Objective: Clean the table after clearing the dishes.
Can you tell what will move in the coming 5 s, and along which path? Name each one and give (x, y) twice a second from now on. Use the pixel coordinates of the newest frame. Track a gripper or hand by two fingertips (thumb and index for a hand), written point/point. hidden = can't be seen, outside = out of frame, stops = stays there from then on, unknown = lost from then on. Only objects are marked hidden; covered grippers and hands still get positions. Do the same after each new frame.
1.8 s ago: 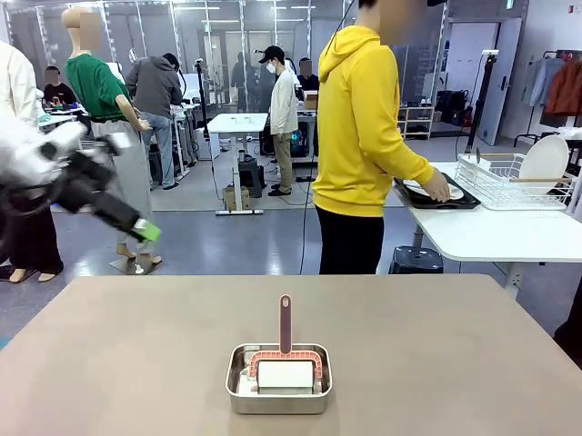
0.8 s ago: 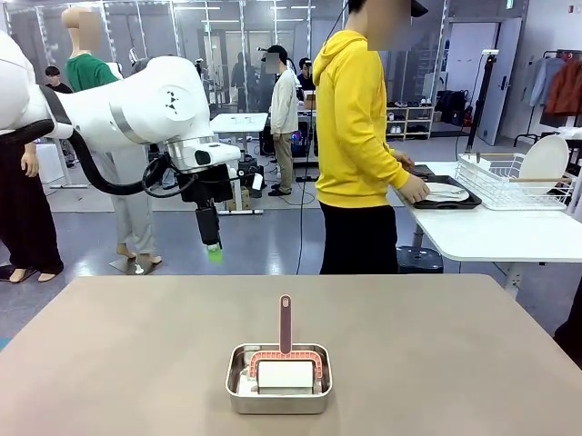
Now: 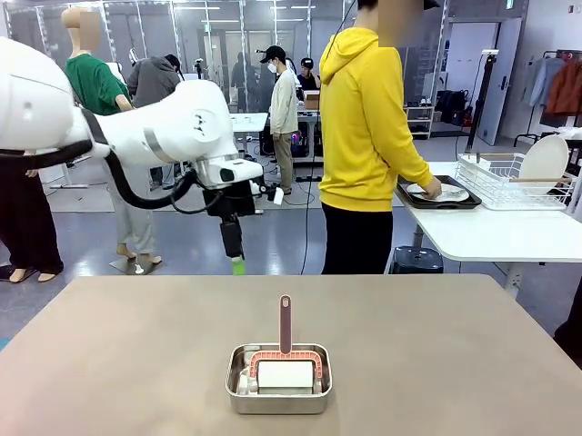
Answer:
pink lint roller: (286, 352) (286, 352) (286, 352) (286, 352) (286, 353) (286, 354) (286, 352) (276, 317) (223, 288) (168, 312) (176, 311)
metal utensil: (431, 193) (432, 181) (438, 132) (433, 139) (428, 143) (424, 145) (435, 137) (424, 134) (465, 118) (486, 142) (484, 149)
dark gray dishcloth: (406, 169) hidden (426, 138) (436, 145) (432, 147) (426, 151) (420, 144) (429, 139) hidden hidden hidden
hand (person's right) on the left: (437, 191)/(431, 198) (445, 173)/(438, 182) (443, 132)/(442, 140) (435, 137)/(436, 144) (432, 140)/(433, 145) (428, 143)/(428, 151) (440, 136)/(442, 142) (425, 137)/(425, 145) (463, 121)/(467, 126) (494, 122)/(491, 132) (477, 145)/(473, 155)
hand (person's left) on the right: outside outside outside (433, 139)/(438, 147) (431, 139)/(437, 145) outside outside outside (410, 163)/(408, 170) stops
robot's left gripper: (239, 273)/(240, 259) (261, 287)/(265, 278) (275, 298)/(279, 293) (283, 315)/(286, 311) (285, 328)/(288, 325) (285, 334)/(286, 332) (284, 333)/(284, 333) (276, 298)/(275, 297) (215, 266)/(212, 265) (154, 293)/(148, 295) (161, 297)/(155, 299)

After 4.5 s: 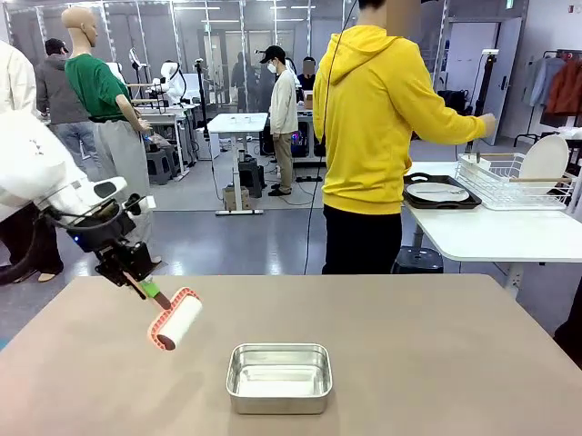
pink lint roller: (168, 312) (176, 311) (184, 310) (189, 311) (185, 320) (181, 330) (156, 333) (85, 336) (55, 332) (49, 302) (49, 301)
metal utensil: (486, 142) (484, 149) (481, 155) (478, 161) stops
metal utensil: (444, 192) (444, 192) (444, 192) (442, 188) (435, 171) (428, 154) (426, 142) (428, 132) hidden (427, 129) (430, 132)
dark gray dishcloth: hidden hidden hidden hidden hidden (428, 155) (431, 151) hidden (429, 138) stops
hand (person's right) on the left: (494, 122)/(491, 132) (477, 145)/(473, 155) (459, 169)/(455, 178) (444, 185)/(439, 193) (438, 168)/(435, 177) (432, 152)/(430, 160) (433, 141)/(430, 148) (434, 131)/(432, 138) (429, 134)/(427, 142) (434, 127)/(432, 134) (436, 131)/(434, 139)
robot's left gripper: (154, 293)/(148, 295) (161, 297)/(155, 299) (159, 296)/(153, 299) (178, 298)/(172, 302) (178, 312)/(172, 317) (173, 319)/(167, 325) (141, 320)/(134, 325) (62, 323)/(54, 328) (39, 320)/(30, 324) (24, 275)/(14, 278) (31, 286)/(21, 289)

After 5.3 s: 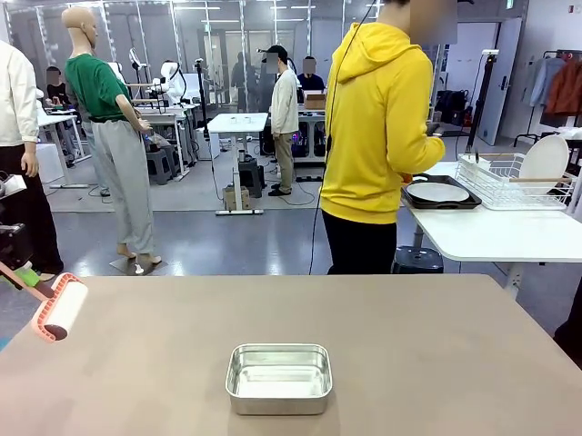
pink lint roller: (49, 301) (108, 291) (167, 282) (266, 311) (289, 334) (281, 342) (276, 347) stops
white plate: (437, 192) (437, 192) (437, 192) (437, 192) (437, 192) (425, 169) (419, 158) (429, 158) (423, 154) (452, 137) (516, 139)
metal utensil: (435, 134) (456, 145) (477, 156) stops
dark gray dishcloth: (427, 134) hidden hidden hidden (405, 153) (415, 152) (424, 149) (416, 158) (415, 145) (415, 155) (408, 156)
hand (person's right) on the left: (440, 136)/(438, 144) (463, 145)/(464, 152) (486, 154)/(490, 160) (437, 176)/(432, 185) (426, 191)/(430, 200) (423, 162)/(421, 173) (417, 151)/(414, 162) (426, 153)/(421, 163) (424, 148)/(420, 159) (449, 137)/(447, 147) (521, 127)/(518, 139)
hand (person's left) on the right: outside outside (399, 163)/(397, 169) outside outside (410, 144)/(417, 149) (411, 140)/(418, 145) outside outside outside outside
robot's left gripper: (30, 284)/(21, 287) (42, 279)/(33, 282) (158, 260)/(153, 257) (259, 286)/(257, 281) (289, 313)/(286, 308) (281, 321)/(279, 315) (279, 333)/(277, 327) (279, 332)/(275, 310) (283, 324)/(278, 300) stops

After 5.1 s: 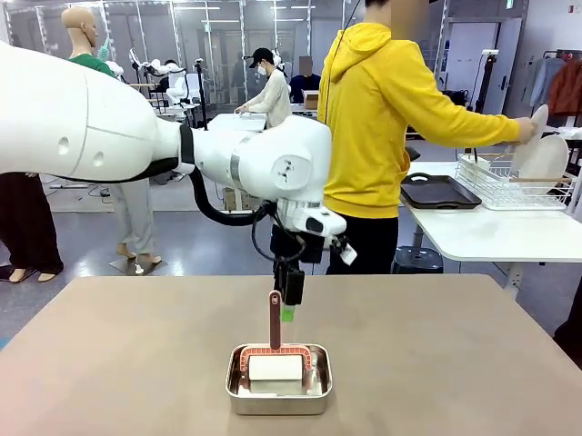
white plate: (529, 139) (529, 163) stops
dark gray dishcloth: (406, 156) hidden (404, 163) (414, 169) (410, 169) stops
hand (person's right) on the left: (536, 125)/(533, 137) (544, 145)/(540, 155) (523, 167)/(519, 178) (403, 219)/(396, 229) (395, 217)/(383, 226) (396, 217)/(383, 227) (382, 220)/(371, 229) (326, 228)/(318, 237) (242, 240)/(238, 250) (225, 251)/(222, 260) (239, 262)/(235, 272)
hand (person's left) on the right: outside (414, 163)/(411, 169) (410, 161)/(407, 169) (409, 158)/(410, 165) (406, 160)/(406, 167) outside outside outside (325, 241)/(328, 250) (324, 253)/(326, 262) (335, 266)/(338, 276)
robot's left gripper: (285, 322)/(279, 299) (278, 255)/(266, 251) (164, 217)/(158, 243) outside outside outside stops

